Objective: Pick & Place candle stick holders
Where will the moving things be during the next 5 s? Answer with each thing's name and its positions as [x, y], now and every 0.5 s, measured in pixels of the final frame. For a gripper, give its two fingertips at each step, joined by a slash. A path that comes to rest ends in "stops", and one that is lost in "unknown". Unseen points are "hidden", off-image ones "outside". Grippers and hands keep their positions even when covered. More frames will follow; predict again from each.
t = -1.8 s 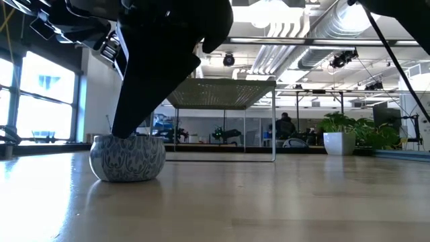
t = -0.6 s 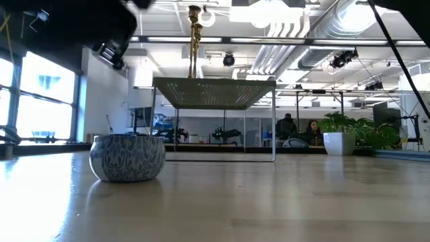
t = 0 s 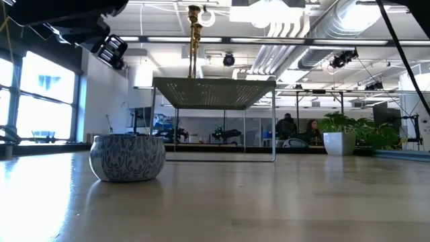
blue and white patterned ceramic candle holder: [128, 158] [128, 158] [128, 158] [128, 158] [128, 158] [128, 158] [128, 158] [129, 158] [128, 158] [160, 84] hidden
robot's left gripper: [104, 32]/[97, 27] [105, 35]/[99, 28] [116, 46]/[111, 41] [116, 47]/[111, 42] [112, 50]/[107, 45] [109, 51]/[104, 45] [107, 48]/[102, 42] [107, 48]/[102, 42] [107, 48]/[102, 42] [104, 51]/[99, 45] [122, 33]/[117, 28]
robot's right gripper: outside/[16, 18] outside/[43, 33] [24, 4]/[55, 24] [84, 52]/[109, 64] [107, 86]/[130, 96] [112, 129]/[136, 129] [111, 147]/[137, 145] [116, 178]/[140, 167] [118, 176]/[137, 168] [142, 115]/[158, 121] outside/[223, 13]

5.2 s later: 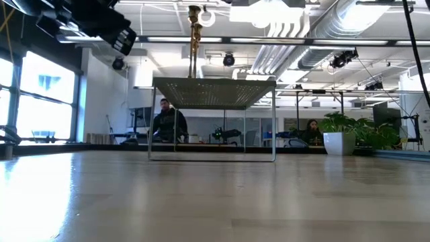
blue and white patterned ceramic candle holder: hidden [225, 31] [228, 43] [231, 56] [232, 63] [234, 69] [235, 75] stops
robot's left gripper: [129, 24]/[123, 19] outside outside outside outside outside outside outside outside outside outside
robot's right gripper: outside/[228, 3] [216, 32]/[228, 43] [216, 59]/[227, 65] [228, 62]/[237, 67] [228, 64]/[238, 67] [236, 92]/[243, 93] [236, 81]/[243, 83] [232, 42]/[240, 47] [234, 4]/[241, 24] [244, 5]/[241, 20] outside

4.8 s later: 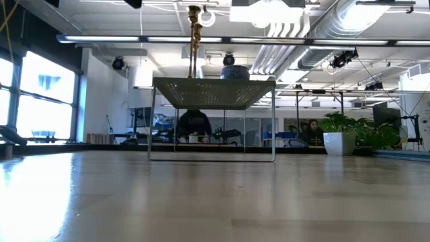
robot's left gripper: outside outside outside outside [93, 2]/[93, 2] [85, 0]/[85, 0] [85, 0]/[85, 0] [85, 10]/[85, 10] [80, 30]/[80, 30] [88, 44]/[88, 44] [101, 59]/[101, 59]
robot's right gripper: outside outside outside outside outside [375, 28]/[375, 28] [382, 18]/[382, 18] [385, 14]/[385, 14] [381, 18]/[381, 18] [377, 26]/[376, 26] [377, 26]/[376, 26]

